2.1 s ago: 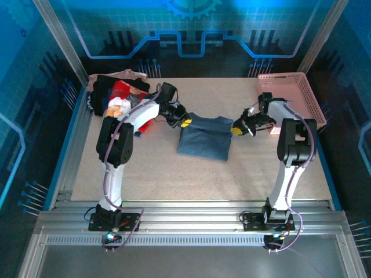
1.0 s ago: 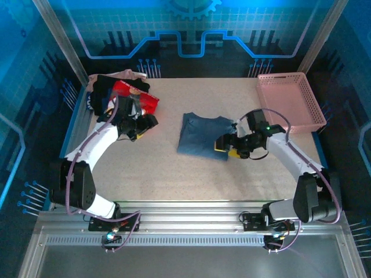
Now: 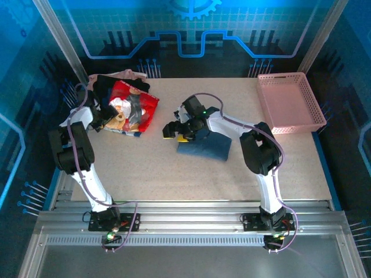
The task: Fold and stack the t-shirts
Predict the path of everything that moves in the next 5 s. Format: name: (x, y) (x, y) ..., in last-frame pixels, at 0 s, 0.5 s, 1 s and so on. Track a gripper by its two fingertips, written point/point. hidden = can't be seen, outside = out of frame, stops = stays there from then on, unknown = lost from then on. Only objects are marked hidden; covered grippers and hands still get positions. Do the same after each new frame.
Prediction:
blue t-shirt: (205, 137) (205, 137) (205, 137) (205, 137) (205, 137) (205, 137) (191, 128) (172, 117) (150, 108) (141, 106) (133, 107)
robot's left gripper: (104, 125)/(115, 115) (108, 124)/(116, 113) (110, 116)/(121, 103) (107, 129)/(123, 118) (170, 132)/(186, 130) (178, 133)/(194, 133) (193, 131)/(194, 131) (168, 105)/(169, 105) (149, 94)/(150, 94) (134, 92)/(135, 92) (111, 99)/(116, 97)
robot's right gripper: (164, 137)/(177, 140) (180, 133)/(194, 137) (214, 133)/(229, 138) (221, 138)/(235, 144) (223, 139)/(237, 146) (227, 139)/(239, 146) (226, 138)/(239, 145) (225, 134)/(237, 141) (225, 133)/(236, 139) (209, 135)/(221, 141) (154, 120)/(166, 125)

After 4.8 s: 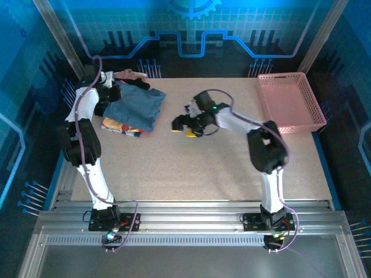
blue t-shirt: (134, 107) (130, 107) (129, 108) (130, 109) (132, 111) (134, 112) (136, 112) (137, 112) (138, 105) (138, 88) (134, 76)
red cartoon-print t-shirt: (130, 108) (129, 108) (128, 108) (129, 108) (131, 110) (133, 111) (134, 111) (135, 111) (135, 105) (134, 90) (129, 79)
robot's left gripper: (118, 96)/(119, 96) (104, 100)/(115, 91) (92, 115)/(99, 101) (106, 112)/(111, 100) (107, 121)/(113, 109) (104, 129)/(110, 116) (109, 126)/(116, 114) (121, 120)/(126, 115) (127, 111)/(129, 109) (126, 89)/(127, 87) (119, 74)/(119, 72)
robot's right gripper: (173, 130)/(186, 135) (148, 111)/(160, 119) (144, 107)/(155, 116) (140, 107)/(150, 116) (140, 109)/(150, 117) (140, 110)/(151, 118) (141, 111)/(151, 119) (141, 112)/(151, 120) (145, 116)/(149, 119) (141, 102)/(143, 104) (141, 84)/(143, 87)

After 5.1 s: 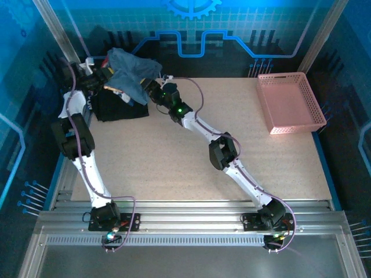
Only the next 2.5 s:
blue t-shirt: (132, 75) (117, 80) stops
red cartoon-print t-shirt: (128, 78) (117, 84) stops
robot's left gripper: (113, 74)/(113, 72) (101, 90)/(102, 85) (77, 93)/(80, 77) (105, 124)/(120, 116) (106, 126)/(123, 121) (118, 133)/(137, 131)
robot's right gripper: (141, 82)/(146, 89) (143, 92)/(151, 102) (176, 88)/(195, 92) (255, 143)/(276, 148) (246, 131)/(266, 132) (244, 130)/(264, 130)

